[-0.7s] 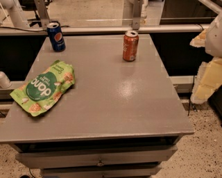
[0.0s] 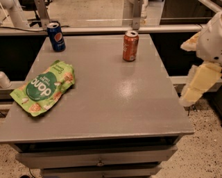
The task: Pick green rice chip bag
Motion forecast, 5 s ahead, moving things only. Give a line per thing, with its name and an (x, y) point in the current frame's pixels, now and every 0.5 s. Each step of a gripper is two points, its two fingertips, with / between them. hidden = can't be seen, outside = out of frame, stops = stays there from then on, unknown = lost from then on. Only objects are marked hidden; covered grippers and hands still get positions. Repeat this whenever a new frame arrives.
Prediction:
green rice chip bag: (44, 88) (44, 88) (44, 88) (44, 88) (44, 88) (44, 88) (43, 86) (41, 83) (39, 82) (40, 81) (47, 77)
robot gripper: (184, 103)/(182, 47) (144, 102)/(147, 48) (120, 101)/(127, 49) (106, 101)/(116, 50) (87, 102)/(101, 55) (70, 100)/(86, 59) (62, 94)/(78, 59) (59, 85)/(71, 61) (61, 78)/(67, 65) (61, 72)/(65, 64) (63, 64)/(67, 56)

